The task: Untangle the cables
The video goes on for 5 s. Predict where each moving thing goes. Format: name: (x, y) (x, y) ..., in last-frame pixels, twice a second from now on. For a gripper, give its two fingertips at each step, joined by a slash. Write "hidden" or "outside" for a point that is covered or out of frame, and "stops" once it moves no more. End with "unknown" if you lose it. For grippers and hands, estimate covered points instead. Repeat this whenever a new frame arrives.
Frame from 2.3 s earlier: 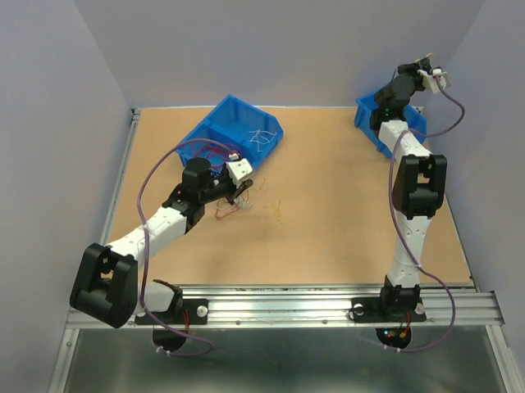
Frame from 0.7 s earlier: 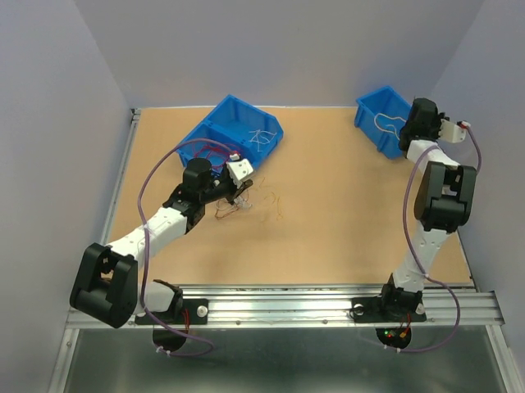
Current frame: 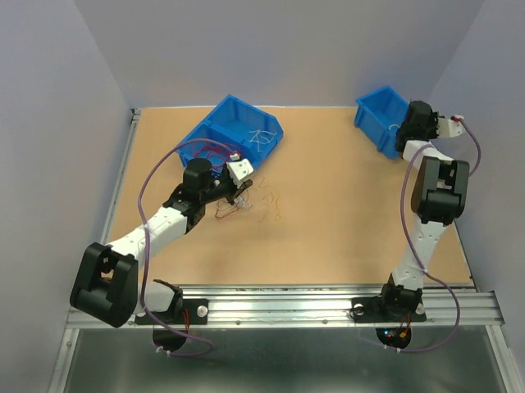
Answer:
small blue bin: (390, 122) (390, 122) (390, 122) (390, 122) (390, 122) (390, 122) (385, 125) (370, 134) (351, 138) stops
yellow cable: (403, 129) (412, 116) (406, 115) (402, 119) (398, 125) (394, 124) hidden hidden (352, 141) stops
yellow cable: (270, 202) (270, 204) (271, 205) (271, 205) (271, 205) (272, 205) (272, 206) (272, 206) (273, 207) (276, 208) (308, 190)
robot's left gripper: (252, 183)/(252, 183) (253, 183)/(253, 183) (253, 184)/(253, 184) (253, 184)/(253, 184) (253, 185)/(253, 185) (254, 186)/(254, 186) (255, 186)/(255, 186) (256, 187)/(256, 187) (258, 189)/(258, 189) (260, 191)/(260, 191) (288, 169)/(288, 169)
robot's right gripper: (431, 122)/(431, 122) (410, 98)/(410, 98) (405, 91)/(405, 91) (407, 91)/(407, 91) (390, 107)/(390, 107) (394, 108)/(394, 108) (367, 120)/(367, 120) (350, 134)/(350, 134) (333, 117)/(345, 121) (329, 129)/(349, 135) (309, 152)/(325, 145)

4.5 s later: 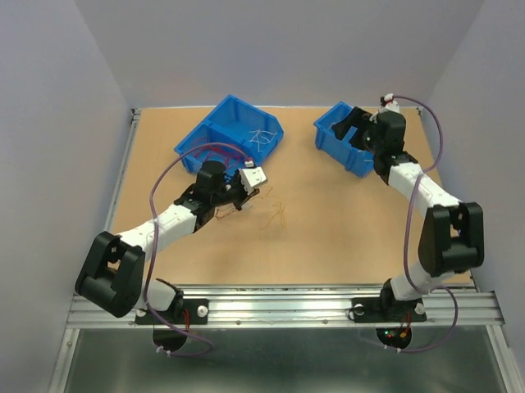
yellow cable: (274, 209) (305, 191) (300, 191) (294, 197) (293, 199) (295, 201) (297, 201) (298, 199) (298, 193) (329, 143) (350, 122)
robot's left gripper: (259, 191)/(259, 191) (286, 171)/(286, 171) (285, 179)/(285, 179) (284, 186)/(284, 186) (286, 188)/(286, 188) (287, 188)/(287, 188) (290, 192)/(290, 192) (285, 183)/(289, 192) (272, 169)/(282, 188) (261, 158)/(274, 177) (261, 159)/(274, 178)
robot's right gripper: (332, 127)/(351, 134) (310, 148)/(327, 142) (290, 194)/(303, 180) (291, 195)/(304, 181) (291, 197)/(298, 190) (278, 208)/(286, 195) (279, 196)/(287, 186) (279, 195)/(279, 195) (288, 185)/(288, 185) (327, 108)/(327, 108) (365, 92)/(365, 92)

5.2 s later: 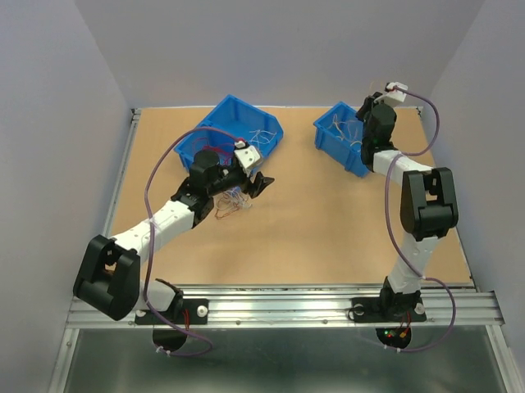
yellow cable: (353, 124) (353, 130) (353, 135) (353, 140) (352, 142) (352, 141) (352, 140) (351, 141) (352, 144) stops
robot's right gripper: (370, 97)/(370, 97) (373, 101)/(378, 103) (362, 106)/(382, 112) (389, 115)/(404, 127) (387, 132)/(392, 143) (389, 132)/(389, 132) (371, 107)/(371, 107) (363, 117)/(363, 117) (354, 125)/(366, 128) (367, 129)/(380, 139) (381, 143)/(391, 160)

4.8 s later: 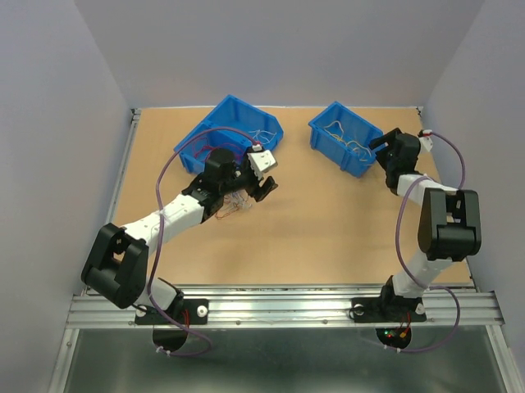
yellow cable: (354, 147) (354, 147) (354, 147) (352, 145) (350, 142) (350, 142) (349, 142) (349, 142) (350, 139) stops
robot's left gripper: (267, 166)/(278, 185) (267, 166)/(278, 185) (268, 167)/(279, 185) (268, 167)/(279, 186) (268, 167)/(279, 186) (267, 166)/(278, 185) (255, 158)/(272, 178) (250, 156)/(267, 176) (238, 164)/(254, 183) (234, 164)/(250, 183) (226, 165)/(243, 185)
robot's right gripper: (375, 140)/(386, 156) (385, 149)/(393, 166) (375, 163)/(378, 169) (366, 150)/(366, 150) (354, 135)/(354, 135) (348, 136)/(352, 141) (356, 122)/(373, 132) (358, 139)/(377, 148) (355, 152)/(373, 161) (353, 140)/(365, 147) (343, 144)/(361, 150)

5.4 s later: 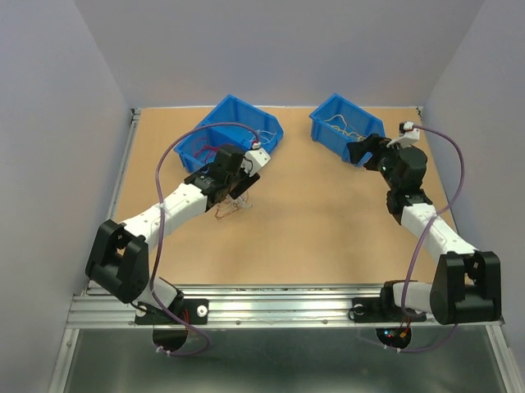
dark red cable: (230, 206) (230, 206) (230, 208) (231, 210) (251, 213) (284, 217) (288, 214) (285, 211) (286, 215) stops
white cable: (237, 200) (237, 200) (237, 197) (236, 195) (252, 196) (279, 198) (281, 186) (278, 178) (285, 191) (290, 202) (288, 206)
white cable: (240, 202) (240, 202) (237, 201) (235, 199) (252, 204) (281, 212) (291, 208) (295, 204) (294, 207) (293, 209) (293, 212)
robot's left gripper: (226, 170)/(238, 185) (232, 183)/(242, 196) (234, 190)/(237, 194) (244, 189)/(244, 189) (298, 164)/(298, 164) (289, 173)/(289, 173) (243, 151)/(243, 151) (249, 143)/(249, 143) (276, 163)/(282, 173) (280, 165)/(292, 191) (286, 177)/(290, 187)
robot's right gripper: (348, 143)/(368, 146) (345, 148)/(365, 152) (345, 148)/(365, 152) (313, 167)/(327, 158) (286, 196)/(293, 180) (279, 190)/(285, 171) (274, 183)/(274, 183) (283, 179)/(283, 179) (284, 179)/(284, 179) (283, 183)/(283, 183) (283, 192)/(283, 192)

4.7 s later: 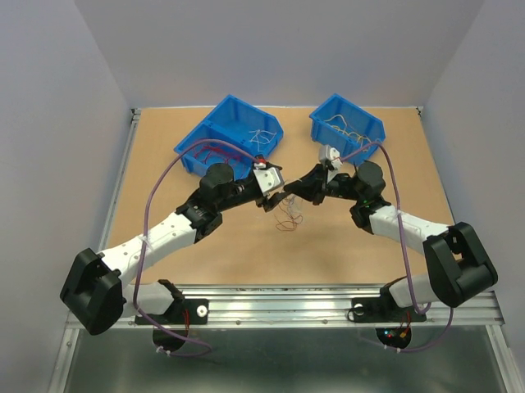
dark red cable: (287, 216) (287, 219) (287, 218) (273, 206) (204, 165) (216, 180) (235, 199) (252, 217) (255, 209) (268, 179) (338, 163)
white cable: (290, 203) (286, 207) (276, 208) (256, 195) (191, 162) (212, 170) (238, 181) (262, 191) (249, 191) (204, 172) (196, 170)
white cable: (293, 210) (293, 212) (290, 214) (270, 211) (204, 179) (219, 193) (240, 211) (260, 227) stops
robot's left gripper: (282, 169)/(292, 192) (289, 179)/(292, 188) (297, 187)/(297, 187) (262, 162)/(262, 162) (179, 132)/(179, 132) (227, 143)/(227, 143) (266, 161)/(266, 161) (263, 157)/(263, 157) (247, 154)/(247, 154) (168, 140)/(168, 140) (159, 140)/(159, 140)
robot's right gripper: (283, 187)/(283, 187) (283, 194)/(283, 194) (283, 197)/(283, 197) (275, 187)/(275, 186) (272, 188)/(272, 187) (273, 199)/(276, 178) (273, 206)/(271, 181) (266, 219)/(260, 194) (252, 204)/(251, 203) (273, 173)/(273, 173) (339, 151)/(339, 151)

